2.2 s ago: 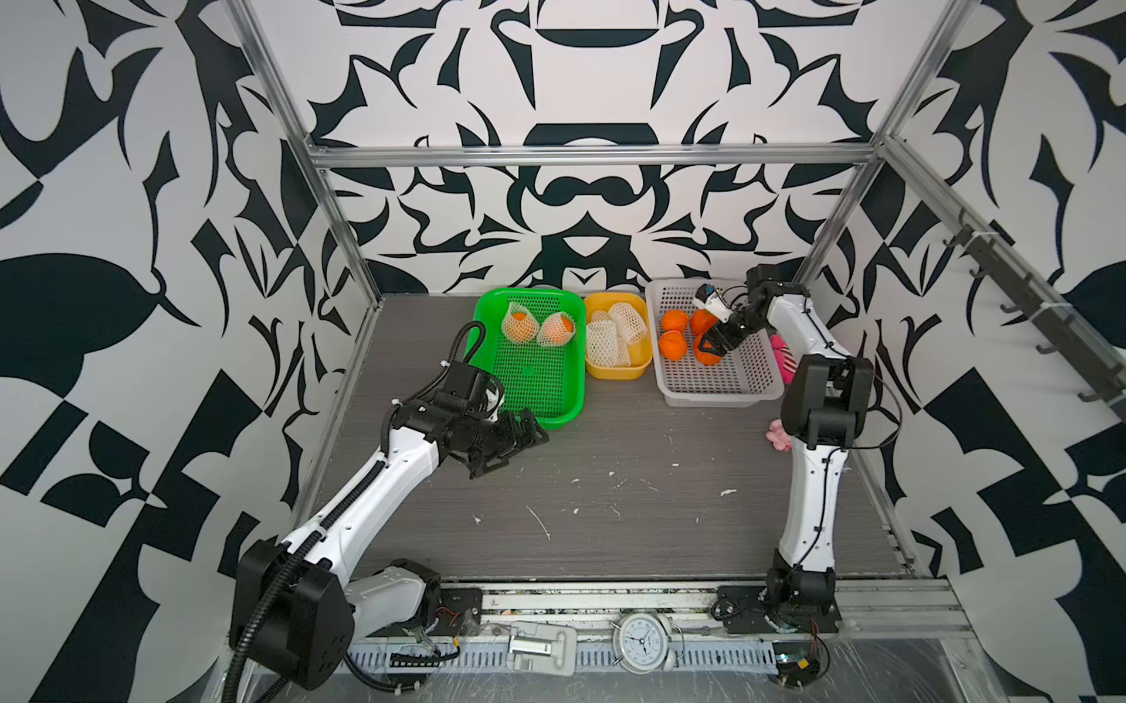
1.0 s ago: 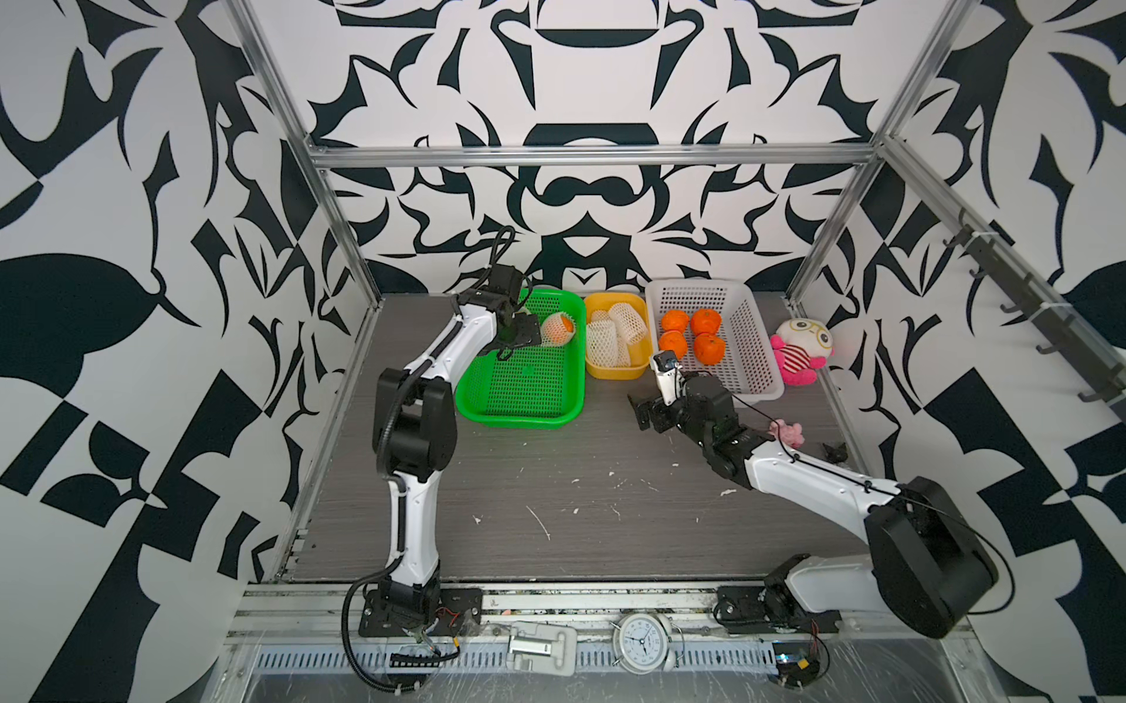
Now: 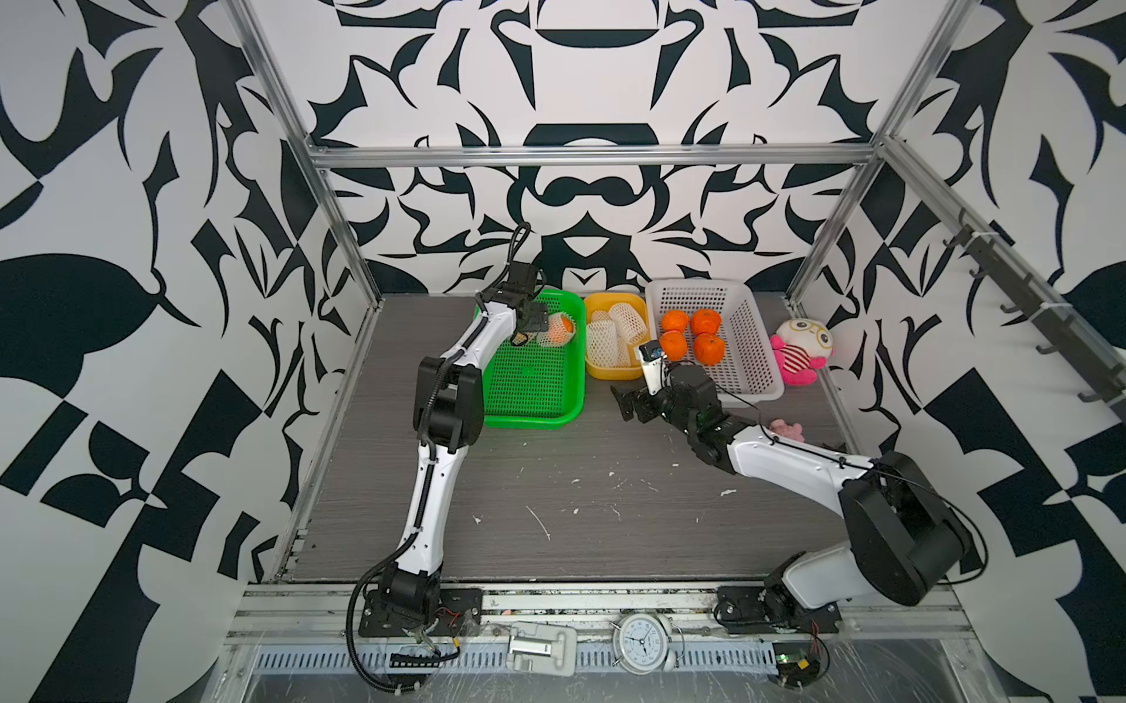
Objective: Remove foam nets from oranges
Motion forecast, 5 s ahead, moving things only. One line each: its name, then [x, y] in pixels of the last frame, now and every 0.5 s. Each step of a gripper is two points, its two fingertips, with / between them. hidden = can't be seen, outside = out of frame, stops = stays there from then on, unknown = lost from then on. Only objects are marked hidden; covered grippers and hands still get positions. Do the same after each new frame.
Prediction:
white foam net: [519, 323] hidden hidden hidden hidden hidden [546, 461] [551, 515] hidden hidden hidden
robot's left gripper: [501, 322]/[538, 321] [502, 323]/[537, 323] [501, 331]/[532, 330] [502, 328]/[528, 328] [503, 329]/[529, 330] [520, 367]/[550, 370] [546, 444]/[576, 451] [549, 497]/[578, 510] [546, 501]/[583, 519] [542, 500]/[583, 521] [549, 506]/[590, 527]
robot's right gripper: [613, 387]/[650, 369] [606, 381]/[641, 363] [605, 382]/[640, 364] [605, 384]/[639, 366] [599, 389]/[633, 367] [606, 434]/[635, 404] [617, 458]/[642, 427] [623, 463]/[649, 432] [623, 463]/[649, 431] [627, 468]/[652, 432] [626, 476]/[648, 439]

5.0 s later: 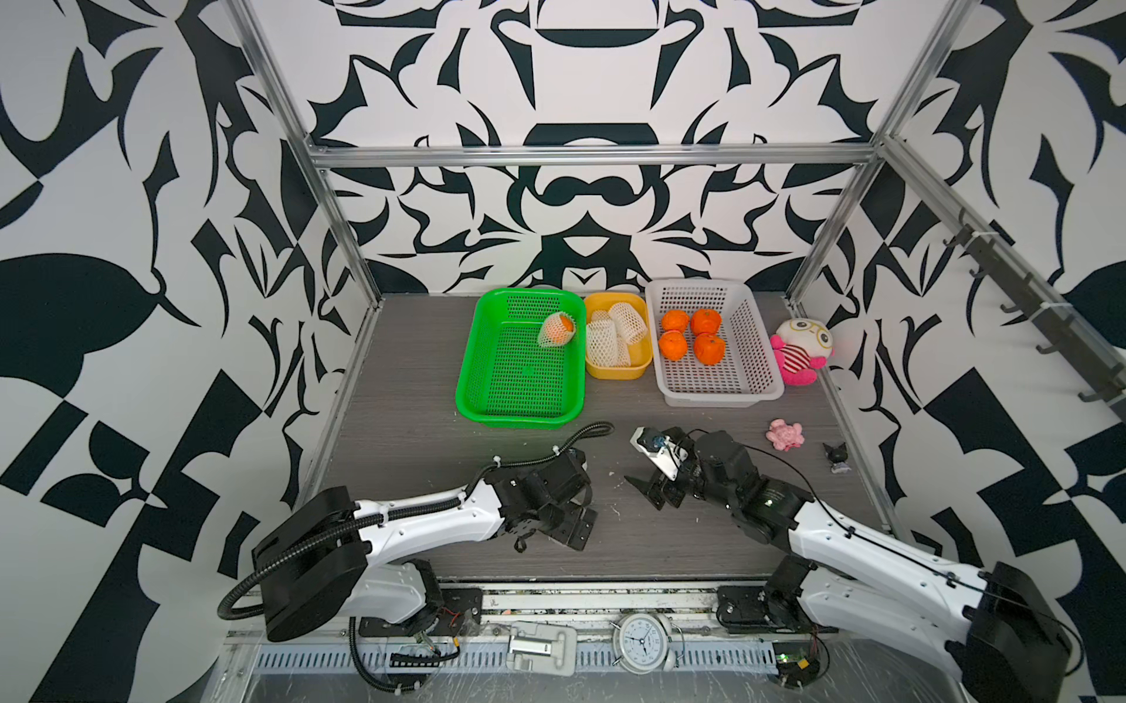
white foam net: hidden hidden [564, 523] [563, 520] [562, 517] [560, 515] [558, 512] [559, 514] [560, 517] [562, 506] [571, 467]
robot's left gripper: [549, 506]/[590, 527] [548, 500]/[590, 521] [551, 489]/[592, 505] [519, 463]/[559, 462] [518, 484]/[552, 474] [519, 486]/[551, 475] [519, 491]/[551, 480] [517, 495]/[549, 483] [517, 495]/[549, 484] [515, 478]/[547, 474] [525, 459]/[554, 464]
robot's right gripper: [626, 476]/[648, 439] [621, 495]/[636, 454] [607, 530]/[612, 481] [591, 539]/[592, 490] [566, 535]/[565, 484] [557, 532]/[556, 494] [555, 524]/[554, 491] [556, 520]/[555, 499] [557, 507]/[557, 505] [554, 491]/[554, 491] [569, 451]/[569, 451]

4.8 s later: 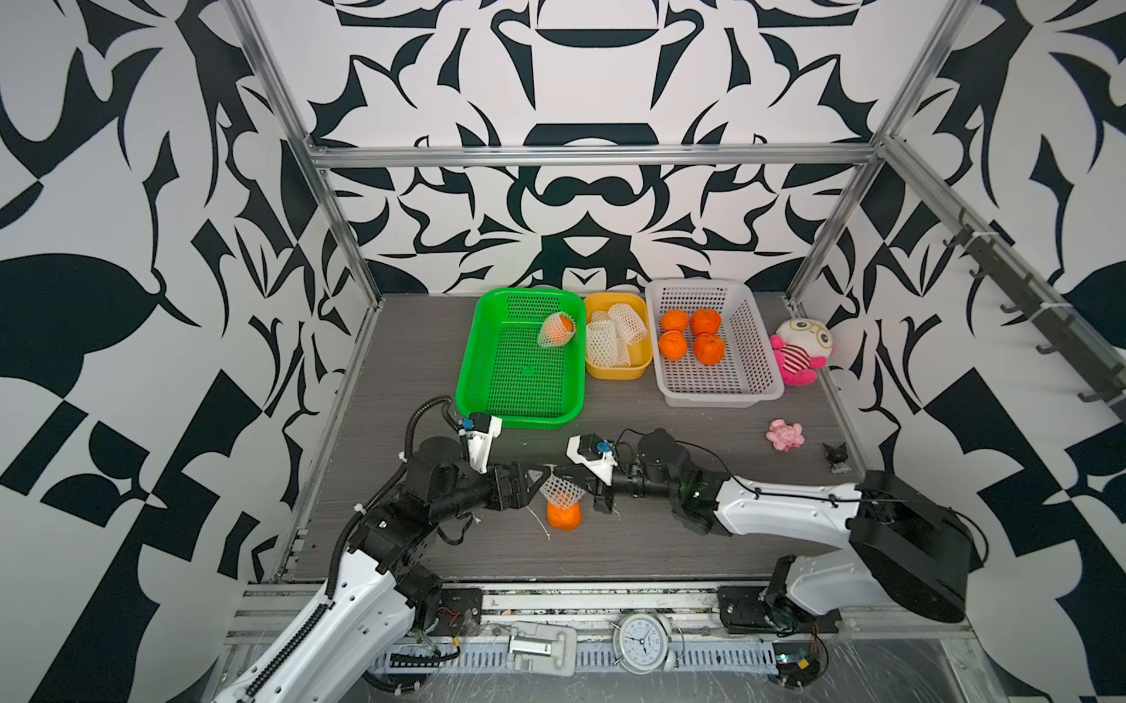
white foam net: [563, 492] [582, 429] [593, 428] [595, 424] [605, 414] [619, 374] [627, 343] stops
robot's left gripper: [519, 469]/[549, 470] [542, 451]/[569, 456] [572, 425]/[593, 433] [594, 425]/[609, 432] [602, 425]/[609, 426] [617, 372]/[624, 372] [627, 345]/[634, 345] [623, 347]/[631, 348] [632, 342]/[642, 345] [619, 350]/[641, 358] [620, 331]/[649, 341]
robot's right gripper: [556, 472]/[556, 472] [589, 409]/[589, 409] [598, 407]/[598, 407] [595, 401]/[595, 401] [600, 403]/[611, 398] [659, 386]/[684, 380] [670, 394]/[697, 389] [667, 395]/[693, 391] stops

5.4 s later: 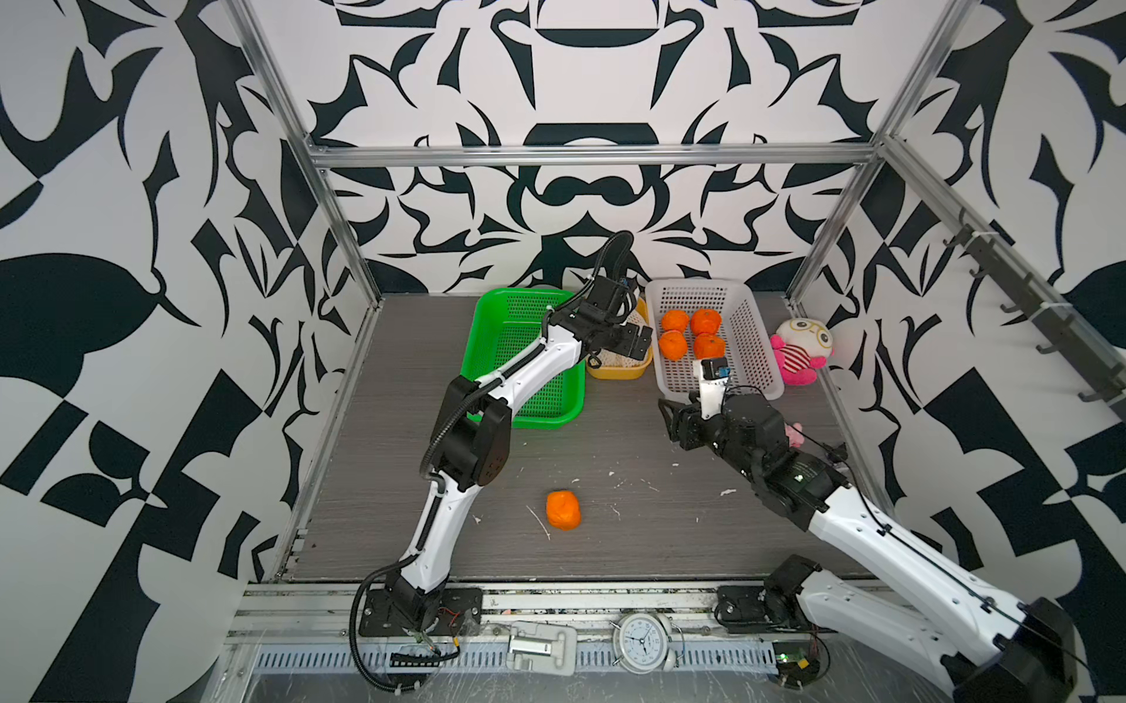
orange: [563, 510] [563, 510] [563, 510] [563, 510] [564, 510] [565, 510] [614, 459] [663, 409] [700, 370] [691, 373] [683, 377]
robot's left gripper: [612, 330]/[649, 342] [590, 336]/[632, 347] [564, 388]/[606, 394] [525, 426]/[565, 423] [524, 430]/[564, 425] [520, 428]/[560, 422] [512, 424]/[552, 418] [514, 405]/[555, 399] stops
robot's right gripper: [659, 401]/[686, 395] [625, 437]/[647, 417] [594, 497]/[604, 464] [577, 533]/[578, 493] [558, 533]/[556, 489] [559, 526]/[557, 499] [576, 478]/[581, 451] [673, 359]/[695, 351] [688, 361]/[709, 363] [674, 371]/[692, 375] [671, 371]/[692, 376]

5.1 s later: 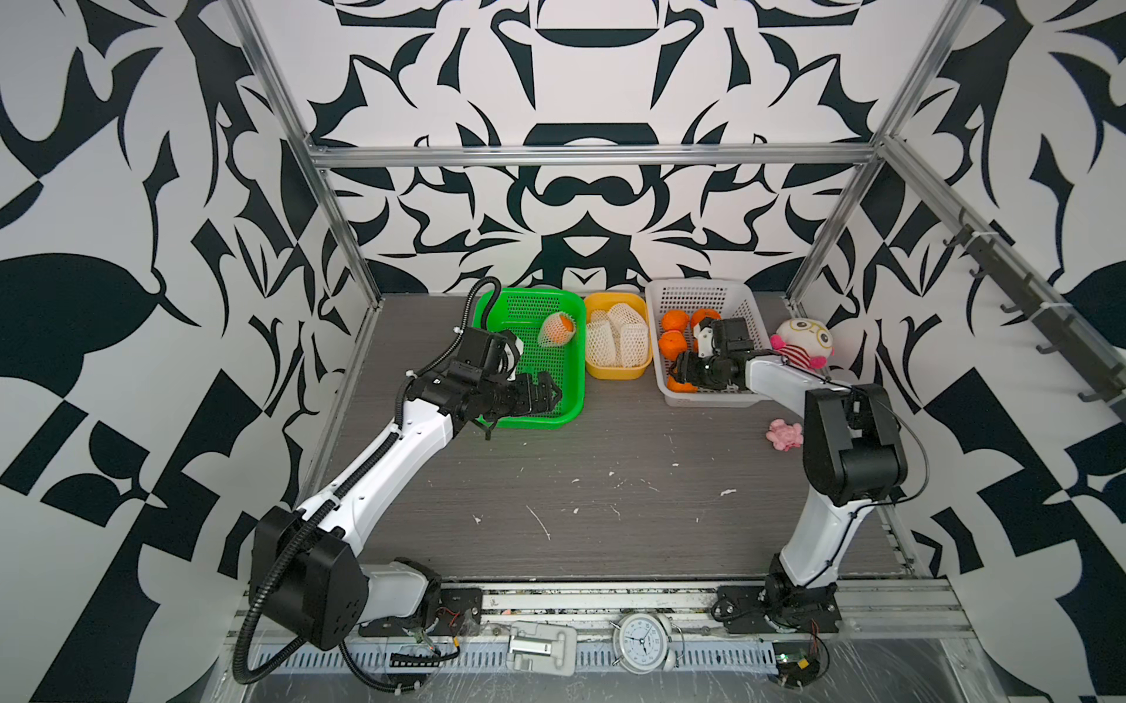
orange: [558, 329] [558, 329] [558, 329] [558, 329] [558, 329] [558, 329] [558, 328] [555, 325] [553, 322] [559, 340] [570, 365]
white foam net: [556, 330] [556, 330] [556, 330] [556, 330] [556, 330] [556, 330] [556, 330] [553, 327] [550, 324] [556, 342] [566, 367]
robot's left gripper: [519, 402]/[559, 395] [519, 402]/[559, 394] [516, 370]/[553, 358] [526, 342]/[557, 328] [532, 338]/[560, 326] [537, 332]/[563, 319] [544, 332]/[563, 322] [544, 333]/[560, 324] [538, 331]/[553, 320] [541, 340]/[555, 328] [556, 370]/[571, 359]
robot's right gripper: [671, 370]/[692, 375] [670, 366]/[696, 372] [676, 352]/[712, 356] [643, 392]/[677, 390] [630, 400]/[663, 397] [629, 403]/[661, 400] [629, 404]/[661, 401] [631, 404]/[663, 400] [625, 406]/[656, 391] [600, 440]/[624, 403] [605, 467]/[624, 422]

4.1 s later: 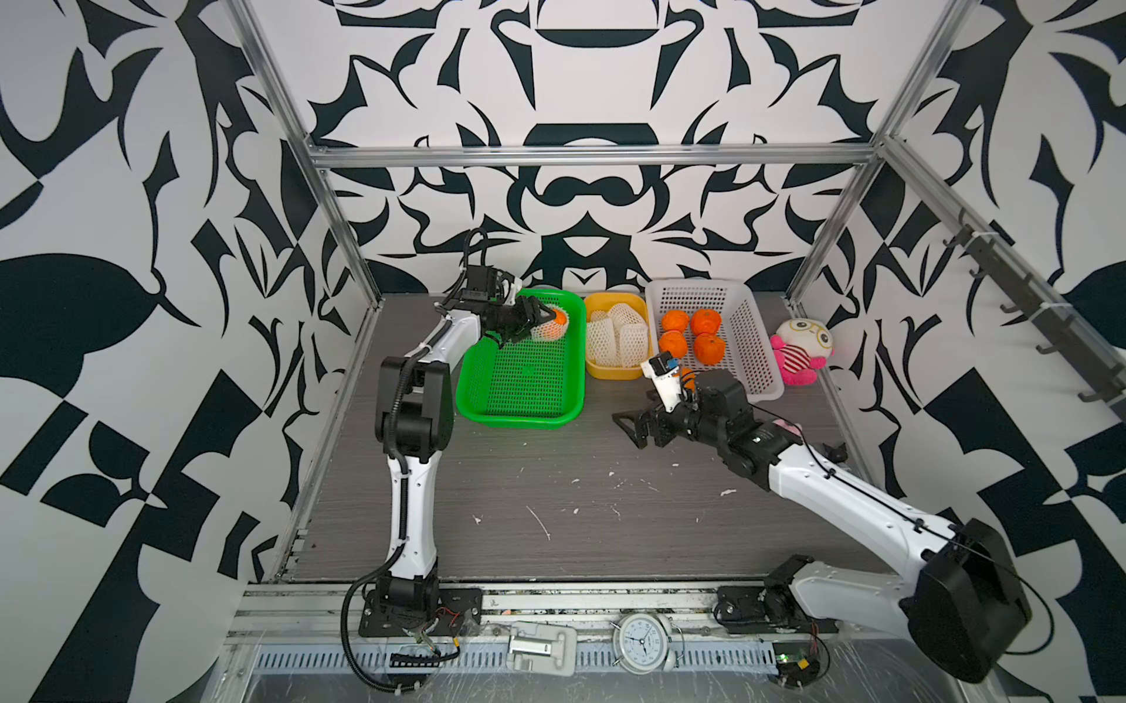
orange: [552, 322] [561, 345] [573, 372] [584, 408] [590, 444] [591, 469] [593, 478] [596, 480] [598, 487] [601, 499] [588, 503]
white foam net: [549, 323] [558, 346] [568, 374] [578, 410] [583, 446] [586, 471] [588, 478] [590, 480] [593, 487] [596, 500] [582, 506]
robot's left gripper: [538, 328]/[553, 316] [543, 347]/[557, 334] [559, 375]/[574, 364] [570, 411]/[585, 403] [573, 451]/[588, 445] [578, 470]/[591, 466] [584, 475]/[597, 471] [585, 477]/[598, 472] [579, 480]/[600, 474] [563, 481]/[589, 475] [547, 497]/[576, 490]
robot's right gripper: [615, 415]/[645, 394] [599, 446]/[622, 407] [607, 471]/[625, 425] [620, 482]/[640, 435] [633, 491]/[652, 441] [611, 506]/[623, 453] [588, 505]/[597, 454] [584, 499]/[591, 458] [586, 499]/[591, 464] [594, 519]/[599, 487] [579, 519]/[584, 489]

